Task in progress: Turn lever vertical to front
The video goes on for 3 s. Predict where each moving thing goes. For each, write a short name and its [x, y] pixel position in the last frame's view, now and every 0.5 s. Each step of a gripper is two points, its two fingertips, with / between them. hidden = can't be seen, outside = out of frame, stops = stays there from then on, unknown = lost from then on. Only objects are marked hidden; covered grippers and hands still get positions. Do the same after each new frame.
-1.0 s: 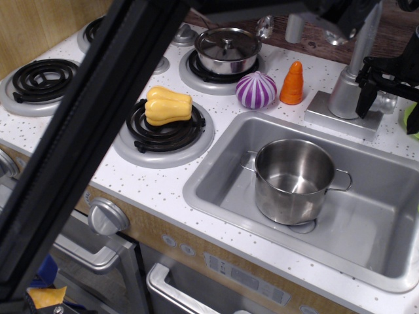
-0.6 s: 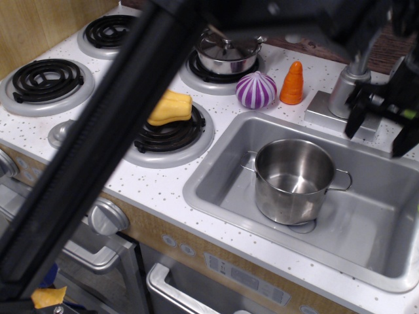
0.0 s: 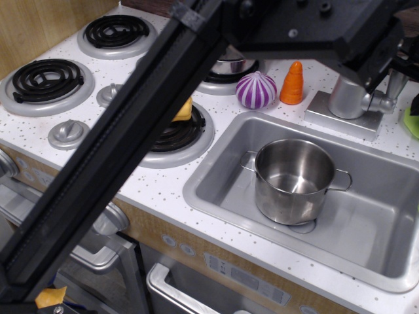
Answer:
silver faucet lever: [395, 86] [395, 86] [395, 86] [395, 86] [394, 88] [392, 93] [390, 99]
black gripper: [412, 115]/[418, 132] [410, 120]/[418, 136] [405, 99]/[418, 111] [392, 84]/[417, 94] [380, 84]/[407, 94] [377, 92]/[404, 100] [375, 101]/[401, 109]

